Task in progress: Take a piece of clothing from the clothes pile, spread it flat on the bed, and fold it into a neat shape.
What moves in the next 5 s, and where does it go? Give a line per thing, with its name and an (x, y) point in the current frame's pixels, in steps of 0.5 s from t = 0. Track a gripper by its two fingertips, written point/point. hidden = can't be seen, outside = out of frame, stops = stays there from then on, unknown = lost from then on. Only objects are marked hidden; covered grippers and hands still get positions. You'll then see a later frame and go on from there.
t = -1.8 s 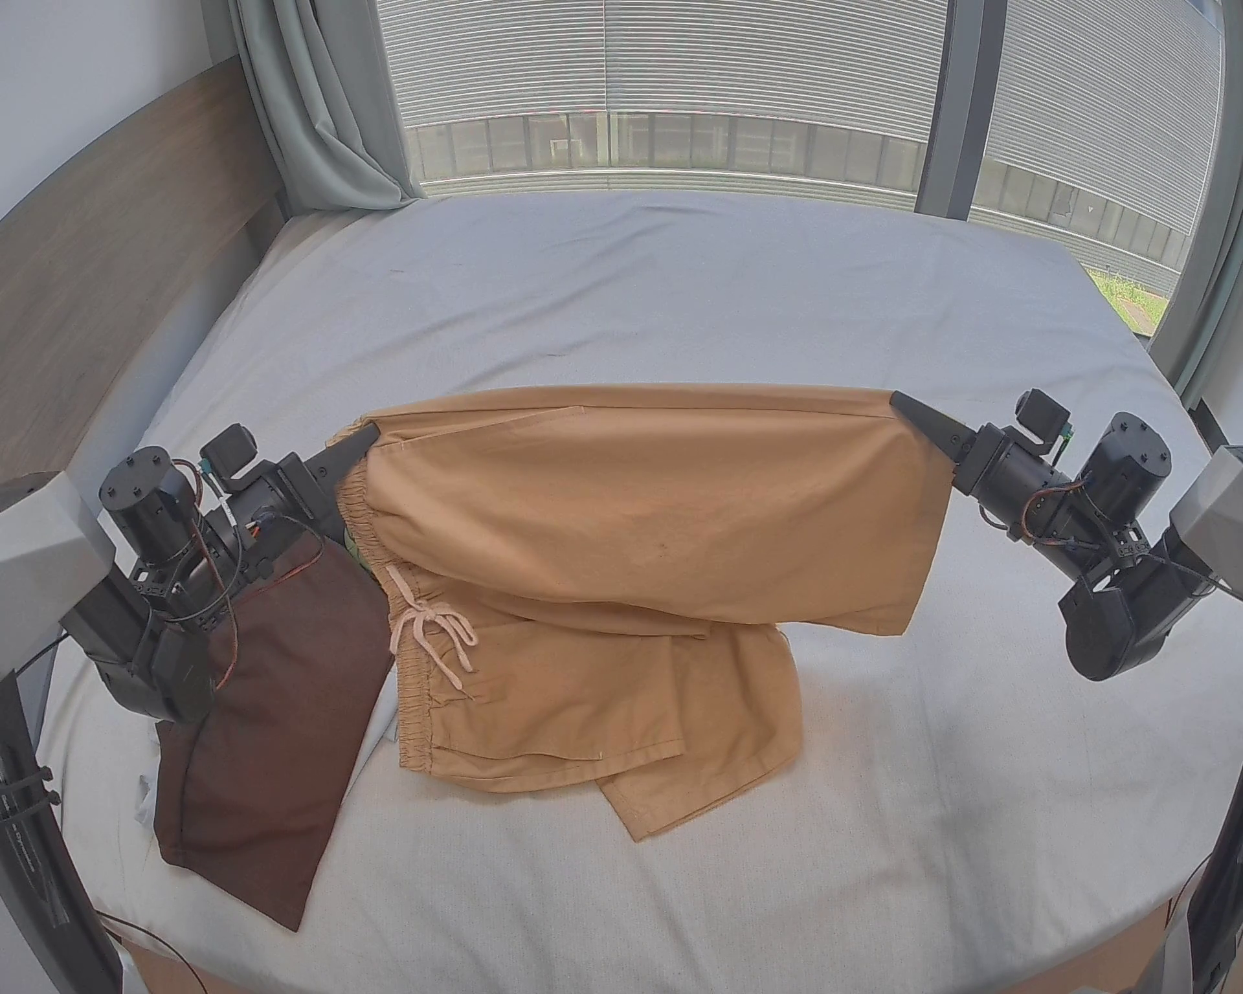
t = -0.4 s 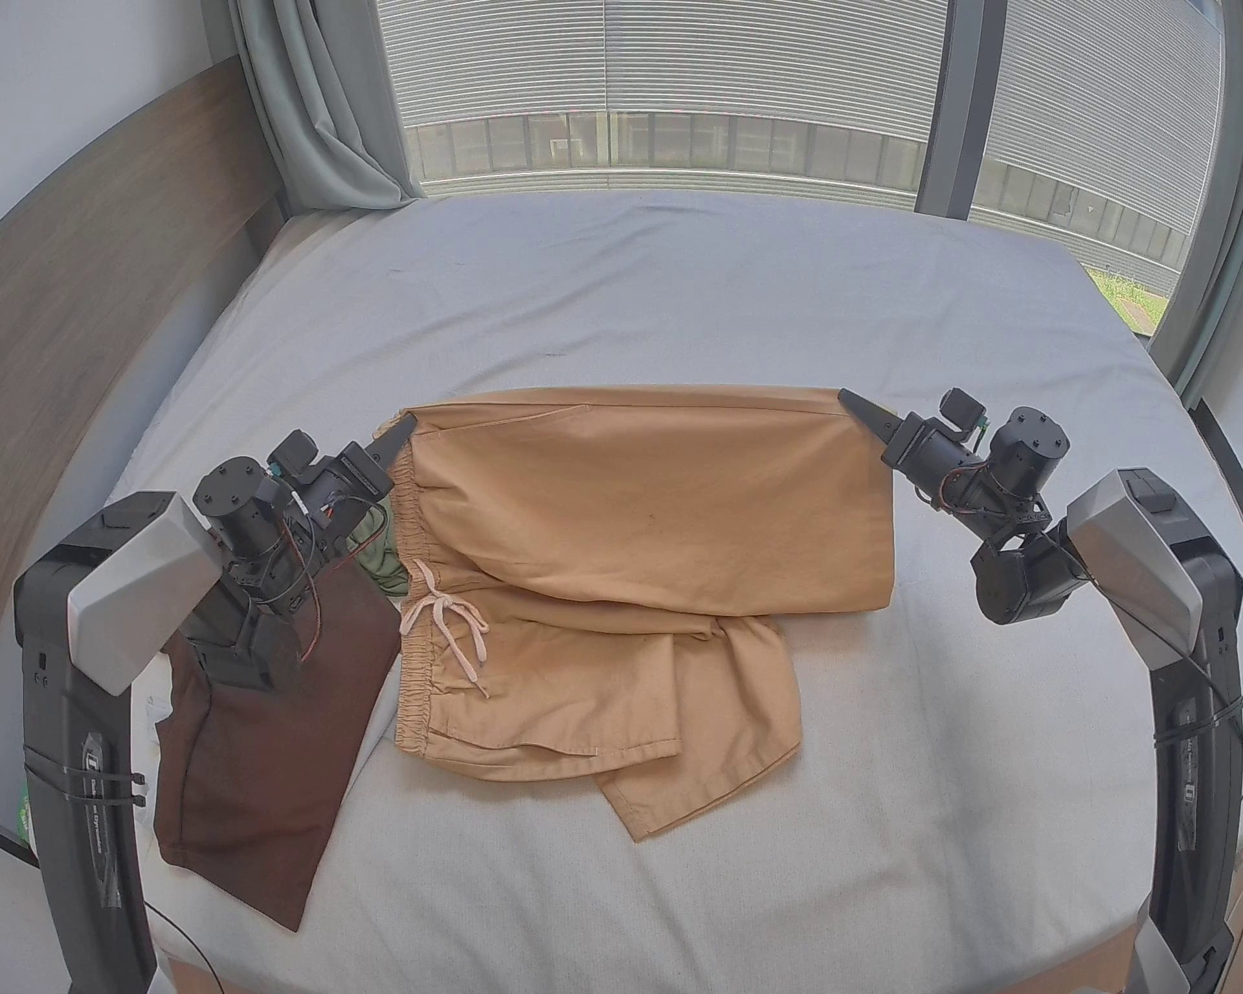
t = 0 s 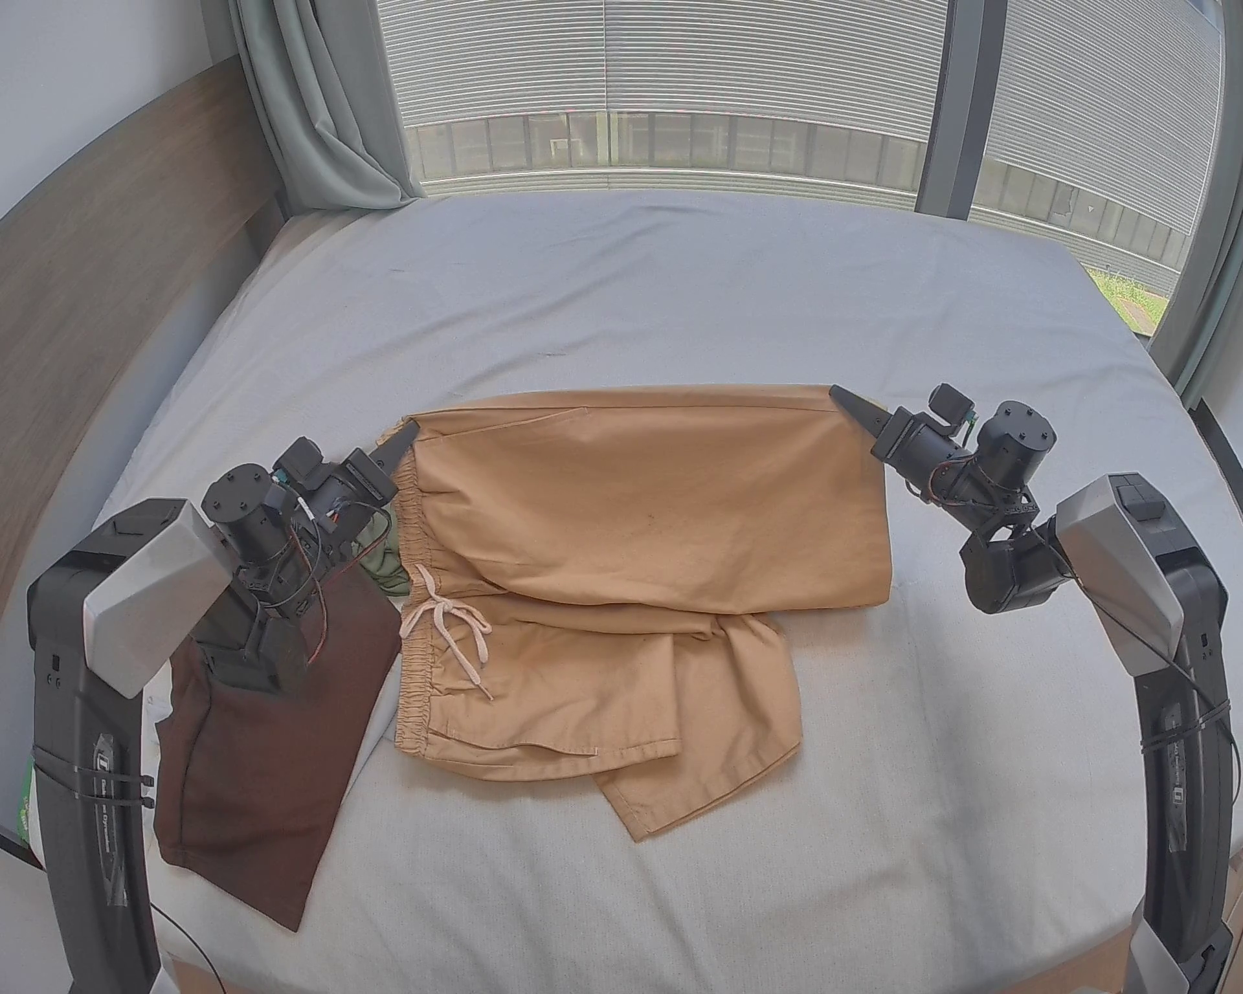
tan drawstring shorts: (629, 575) (614, 590) (614, 602) (614, 606) stops
robot's left gripper: (411, 432)/(413, 430) (407, 454)/(433, 419) (401, 484)/(429, 445) (372, 508)/(399, 469) (344, 529)/(378, 523) (361, 551)/(415, 589) (367, 561)/(421, 600) (368, 563)/(422, 601) (371, 566)/(425, 604) stops
robot's right gripper: (838, 389)/(839, 389) (822, 374)/(846, 387) (819, 418)/(850, 435) (820, 497)/(854, 508) (802, 627)/(845, 622) (789, 683)/(832, 675) (764, 738)/(813, 731) (736, 755)/(784, 752) (747, 702)/(792, 704) (780, 648)/(822, 655) (810, 664)/(820, 665)

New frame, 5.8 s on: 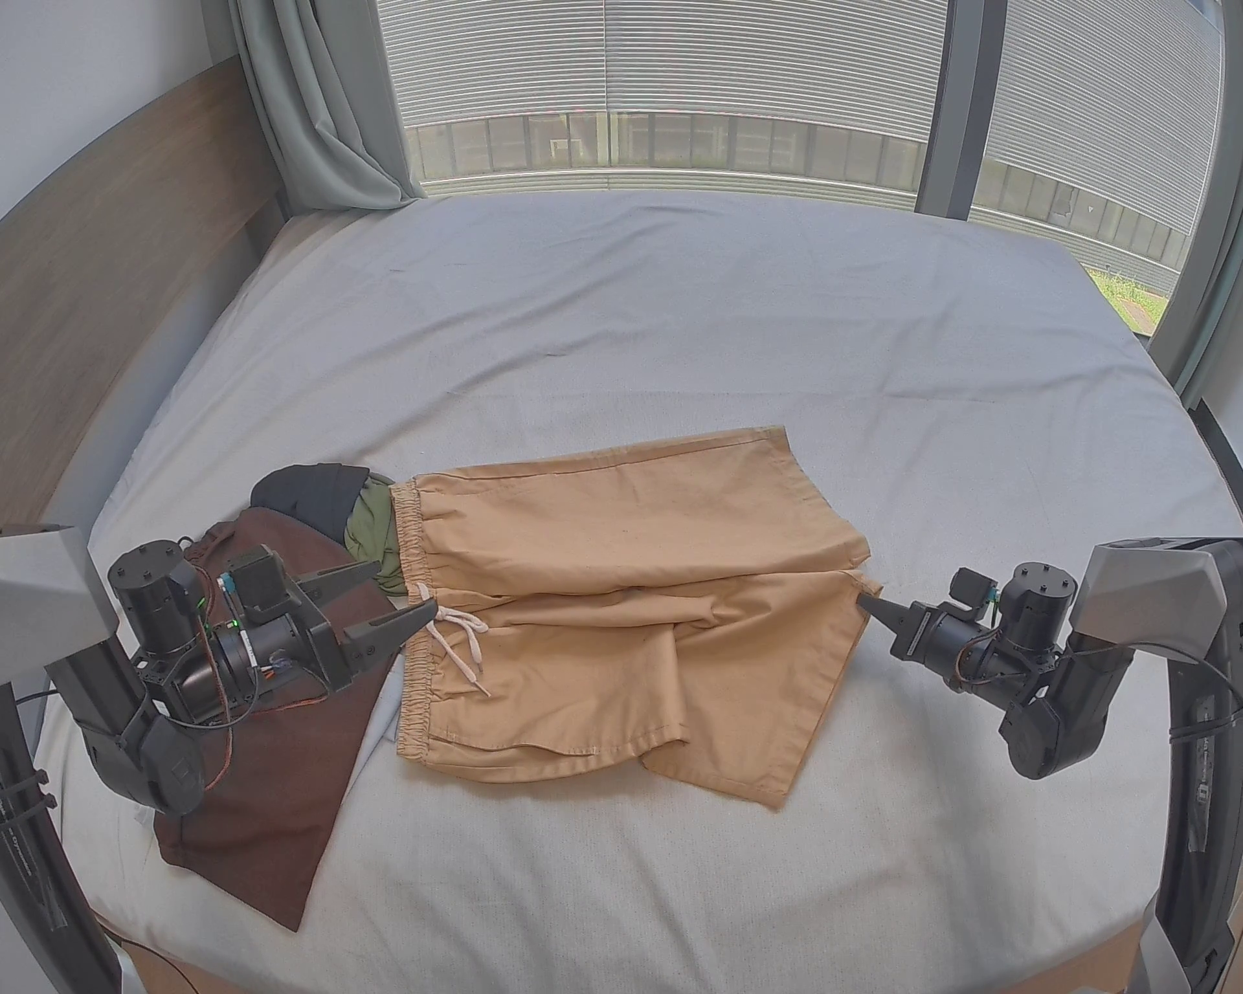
robot's left gripper: (380, 568)/(433, 607) (381, 569)/(433, 607) (381, 569)/(434, 607) (381, 571)/(434, 609) (382, 573)/(435, 611) (382, 573)/(435, 611) (382, 575)/(434, 613) (386, 605)/(437, 641) (383, 667)/(430, 695) (383, 708)/(427, 726) (393, 732)/(437, 746)
robot's right gripper: (862, 594)/(864, 595) (855, 575)/(857, 576) (829, 582)/(867, 589) (818, 657)/(866, 654) (792, 747)/(839, 733) (770, 766)/(817, 752) (794, 761)/(796, 760) (837, 753)/(840, 753) stops

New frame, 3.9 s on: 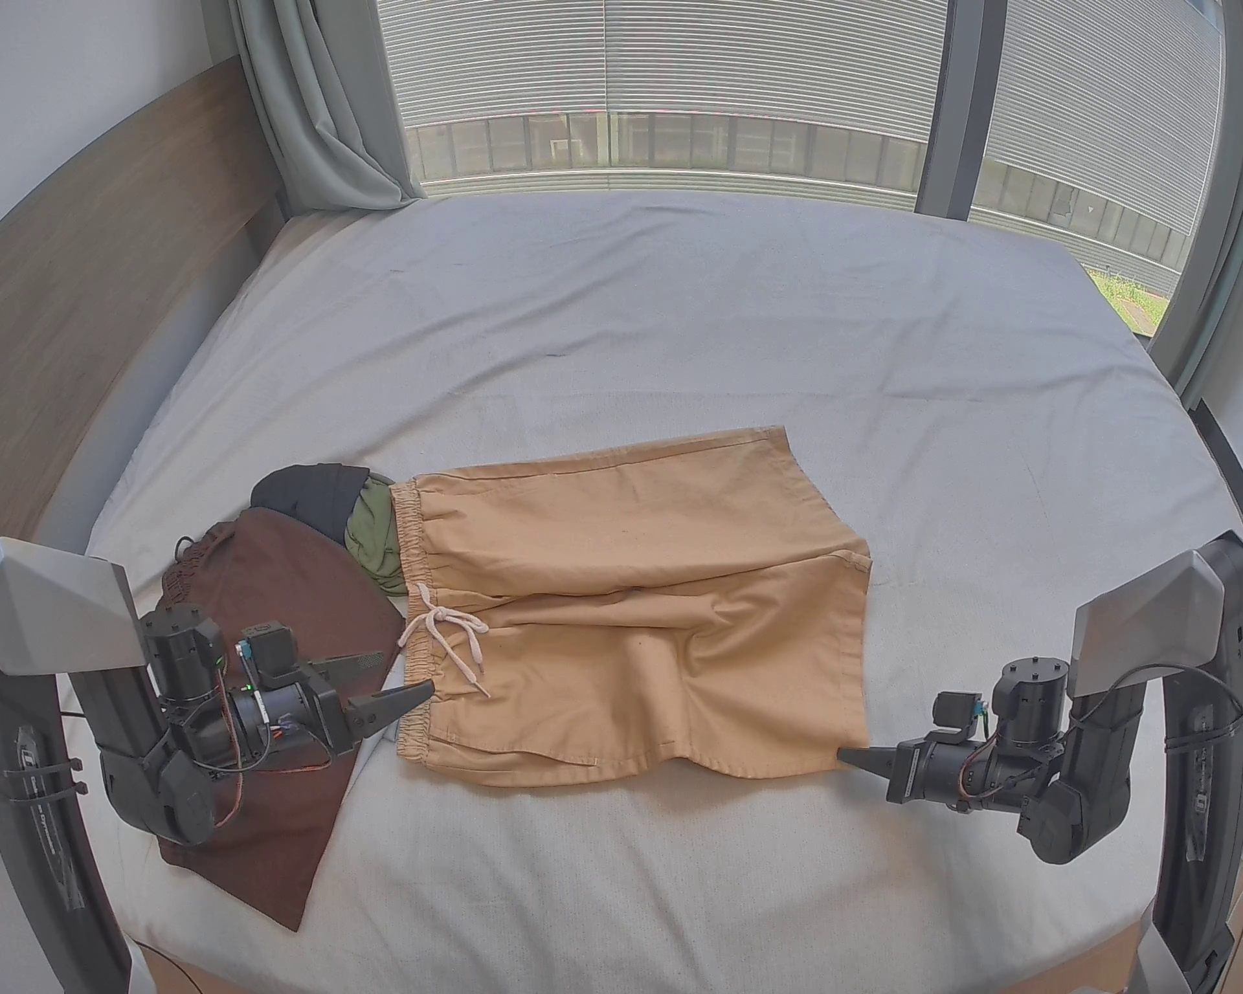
tan drawstring shorts: (637, 612) (637, 612) (637, 612) (637, 612) (638, 614) (641, 628) (643, 645) (640, 661) (637, 676) (635, 676) (634, 666)
robot's left gripper: (385, 658)/(432, 688) (384, 704)/(428, 723) (391, 730)/(435, 745) (409, 736)/(453, 745) (432, 743)/(435, 744) (415, 762)/(419, 763) (405, 784)/(408, 785) (394, 815)/(398, 817) (391, 851)/(394, 853) (395, 844)/(398, 846) (396, 804)/(399, 806)
robot's right gripper: (841, 750)/(844, 749) (840, 748)/(843, 747) (840, 747)/(843, 747) (841, 748)/(843, 747) (842, 750)/(844, 750) (864, 768)/(867, 767) (880, 790)/(882, 789) (889, 807)/(892, 805) (896, 820)/(898, 818) (895, 797)/(898, 795) (898, 760)/(900, 758)

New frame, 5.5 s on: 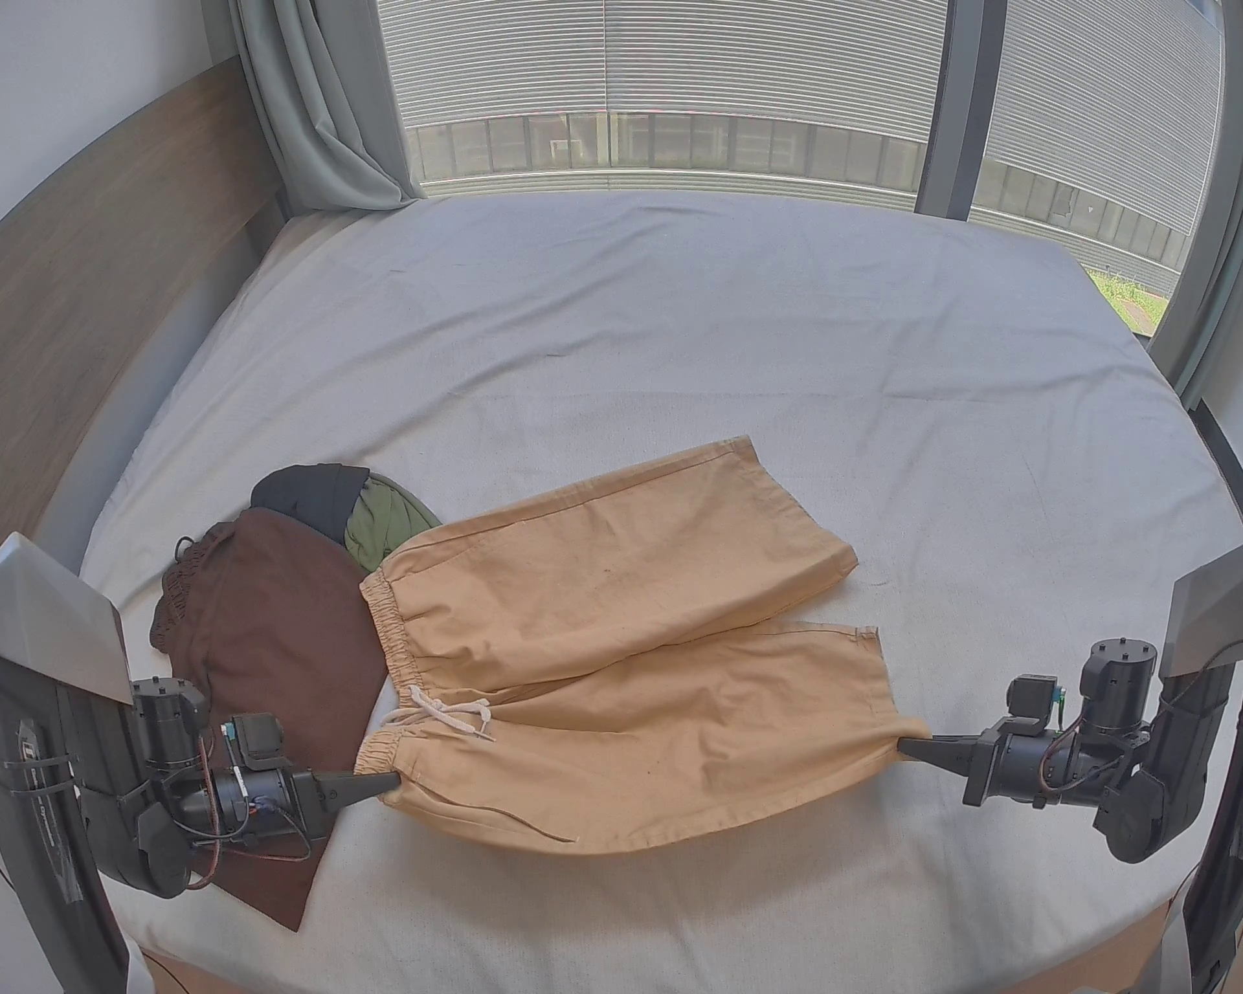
tan drawstring shorts: (631, 656) (625, 637) (621, 618) (621, 600) (621, 587) (621, 574) (618, 566) (615, 569) (613, 573) stops
robot's left gripper: (394, 780)/(396, 781) (388, 740)/(390, 740) (380, 692)/(382, 692) (377, 659)/(379, 658) (378, 644)/(381, 643) (371, 619)/(374, 617) (365, 593)/(367, 591) (373, 599)/(376, 596) (379, 602)/(382, 599) (363, 611)/(398, 577) (361, 607)/(396, 573)
robot's right gripper: (902, 741)/(904, 740) (897, 697)/(899, 696) (890, 635)/(892, 635) (885, 575)/(887, 575) (876, 488)/(878, 489) (852, 434)/(854, 435) (818, 411)/(821, 412) (787, 417)/(789, 418) (777, 432)/(780, 434) (762, 415)/(796, 433) (748, 433)/(792, 454)

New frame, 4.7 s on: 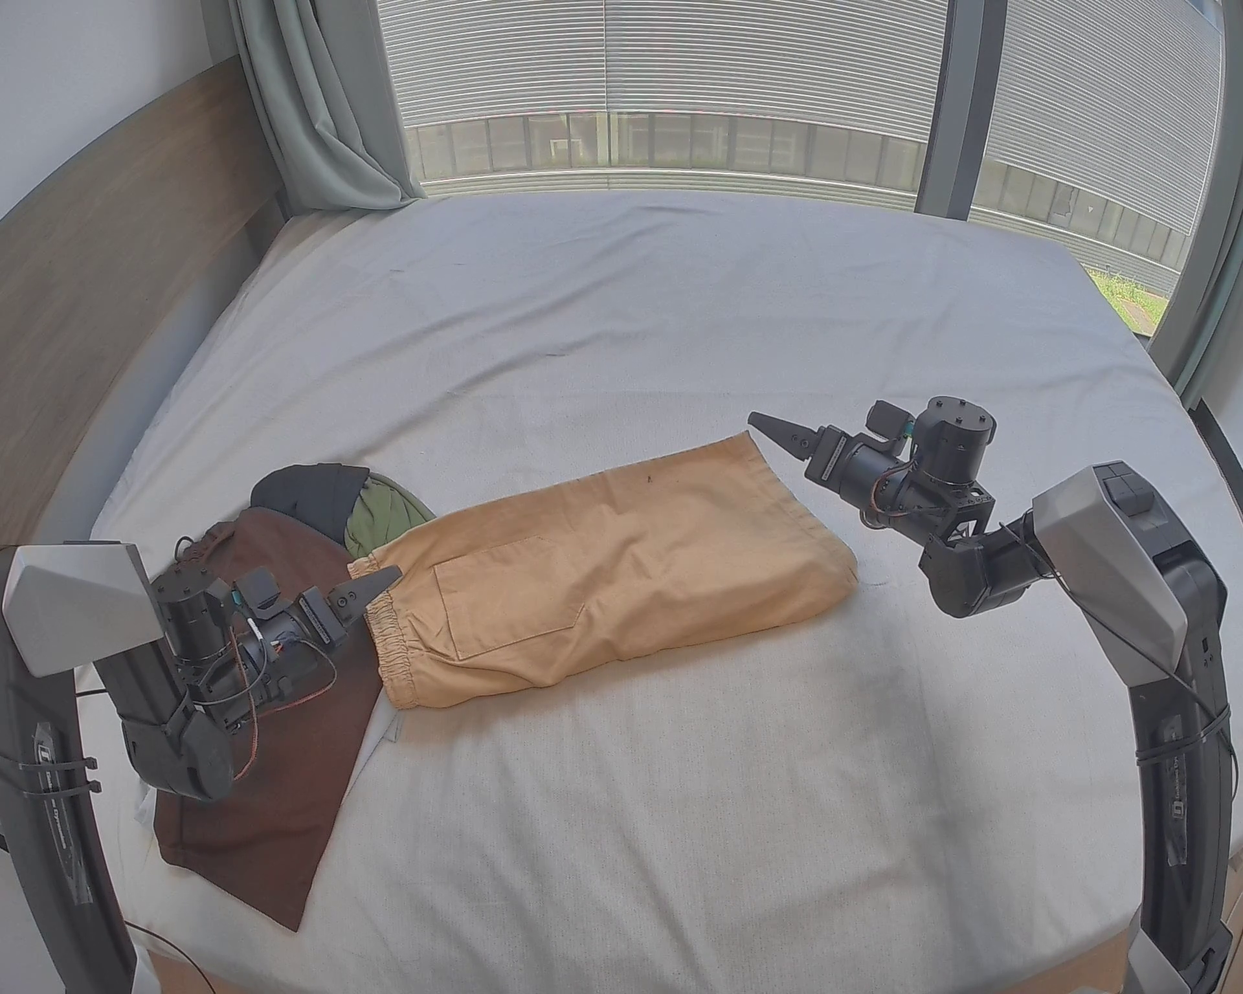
robot's left gripper: (362, 609)/(397, 575) (359, 601)/(394, 567) (356, 587)/(391, 553) (357, 577)/(394, 545) (356, 578)/(411, 579) (352, 585)/(418, 621) stops
robot's right gripper: (754, 417)/(797, 439) (744, 442)/(788, 464) (751, 479)/(796, 498) (773, 509)/(813, 532) (781, 543)/(821, 564) (776, 562)/(817, 583) (770, 597)/(812, 618) (749, 612)/(792, 631) (704, 592)/(750, 608) (693, 590)/(740, 604) (716, 602)/(720, 603)

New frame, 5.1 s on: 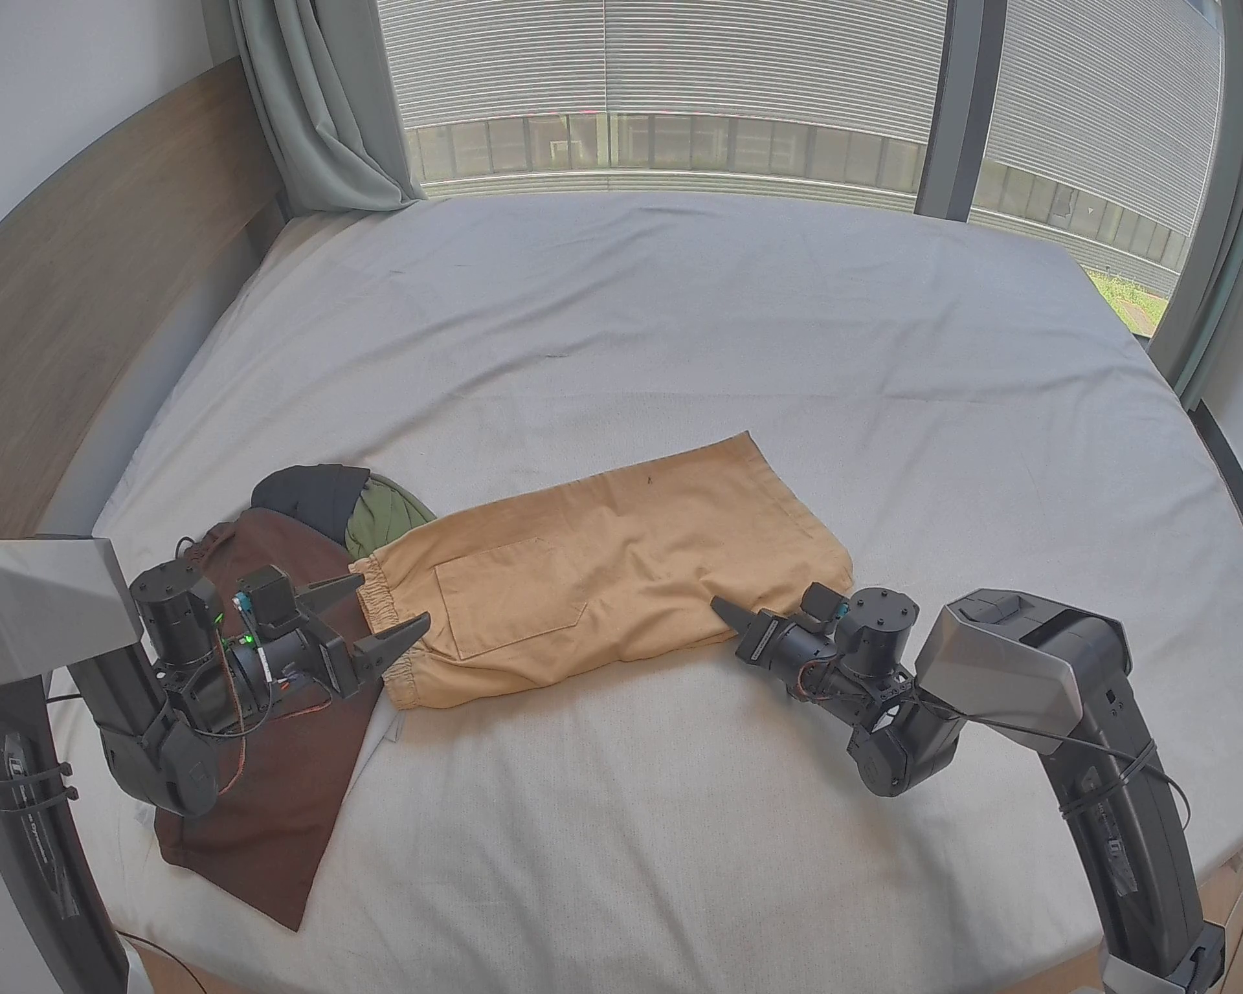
tan drawstring shorts: (604, 577) (610, 584) (629, 612) (656, 645) (678, 674) (684, 683) stops
robot's left gripper: (365, 581)/(427, 621) (369, 577)/(428, 618) (363, 584)/(422, 626) (364, 583)/(422, 625) (367, 582)/(424, 625) (380, 589)/(433, 638) stops
robot's right gripper: (717, 603)/(720, 604) (725, 621)/(728, 622) (745, 657)/(749, 658) (774, 694)/(778, 695) (804, 734)/(808, 734) (809, 745)/(814, 746) (797, 747)/(825, 747) (782, 777)/(845, 774) (795, 784)/(848, 771) (829, 738)/(878, 736) (831, 744)/(885, 746)

